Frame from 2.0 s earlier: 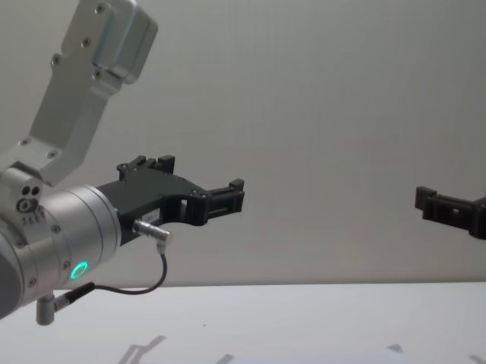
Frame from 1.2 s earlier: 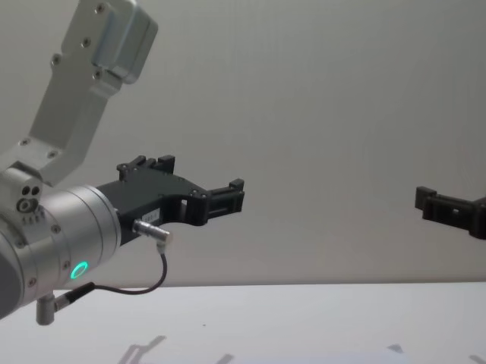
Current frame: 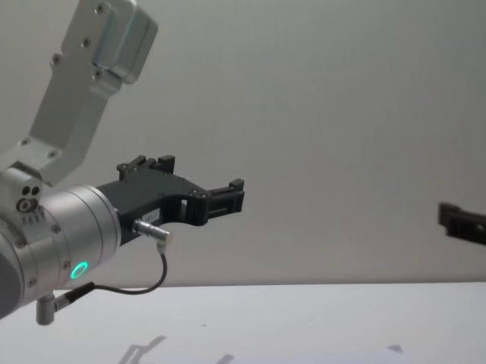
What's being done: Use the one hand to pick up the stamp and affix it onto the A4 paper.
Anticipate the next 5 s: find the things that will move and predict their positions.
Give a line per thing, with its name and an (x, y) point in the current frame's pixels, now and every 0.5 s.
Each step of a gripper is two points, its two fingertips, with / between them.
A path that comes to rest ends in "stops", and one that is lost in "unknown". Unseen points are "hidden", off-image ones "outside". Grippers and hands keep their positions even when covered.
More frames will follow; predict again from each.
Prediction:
wooden stamp: hidden hidden hidden hidden hidden hidden hidden hidden hidden (389, 328) (388, 342)
right gripper: (444, 213)/(484, 194) outside outside outside outside outside outside outside outside (390, 331)/(415, 322) outside

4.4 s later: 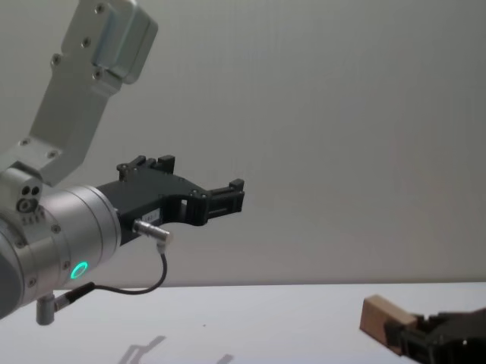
wooden stamp: (389, 325) (388, 339) (387, 354) (392, 339) (406, 279) (429, 237) (480, 259) hidden hidden hidden hidden
white A4 paper: (285, 360) (283, 360) (281, 360) (279, 360) (277, 359) stops
right gripper: (390, 331)/(415, 322) outside outside outside outside (419, 237)/(444, 230) outside outside outside outside outside

